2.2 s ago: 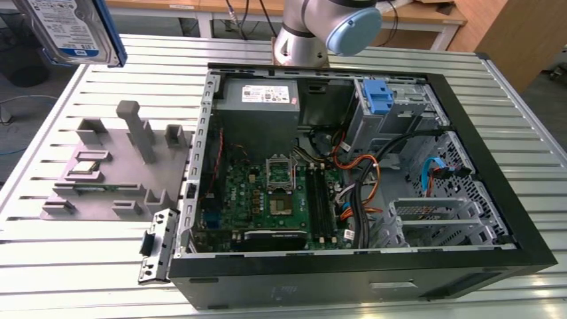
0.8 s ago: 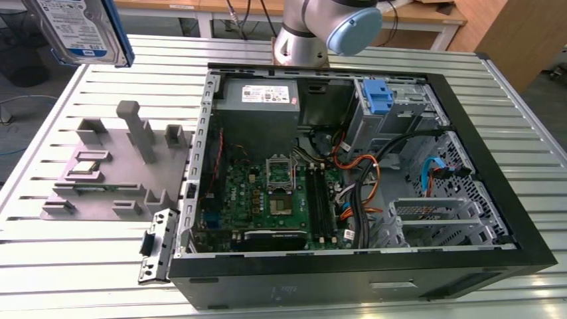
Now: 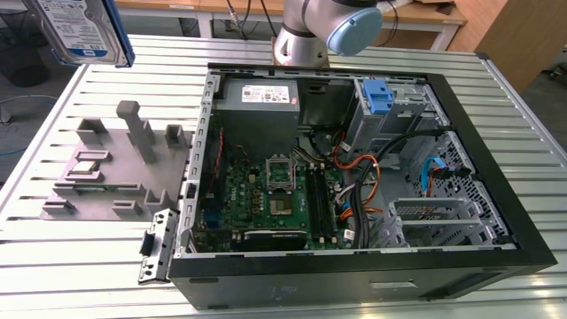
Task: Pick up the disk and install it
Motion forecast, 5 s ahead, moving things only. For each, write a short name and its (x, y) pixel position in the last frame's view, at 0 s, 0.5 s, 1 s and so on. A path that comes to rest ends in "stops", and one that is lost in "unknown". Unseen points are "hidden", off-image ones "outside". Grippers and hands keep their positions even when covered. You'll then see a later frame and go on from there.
hard disk in blue caddy: (81, 28) (83, 28) (85, 28) (87, 28) (90, 28) (93, 28) (95, 28) (97, 28) stops

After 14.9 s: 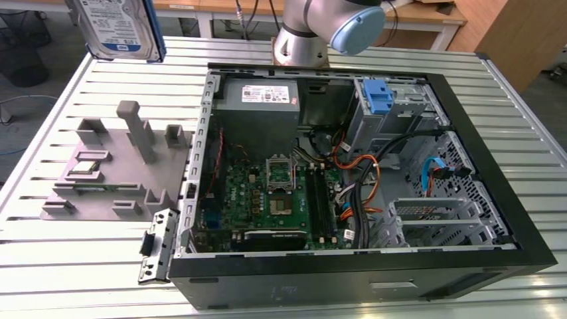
hard disk in blue caddy: (117, 26) (118, 26) (120, 26) (121, 26) (123, 26) (128, 26) (133, 26) (137, 26) (142, 26) (146, 26) (151, 26)

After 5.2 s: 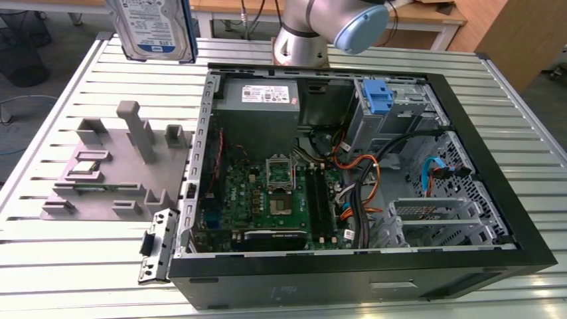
hard disk in blue caddy: (152, 26) (155, 26) (158, 26) (161, 26) (164, 26) (167, 26) (169, 26) stops

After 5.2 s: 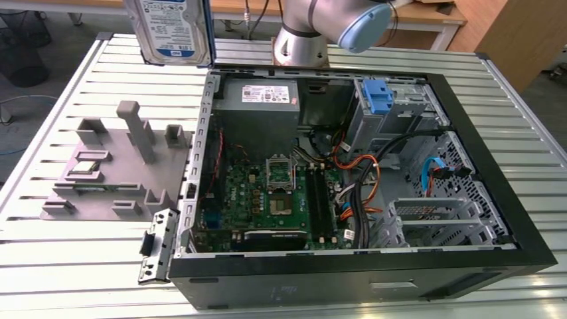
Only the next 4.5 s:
hard disk in blue caddy: (171, 28) (172, 28) (173, 28) (174, 28) (176, 28) (180, 28) (185, 28) (188, 28) stops

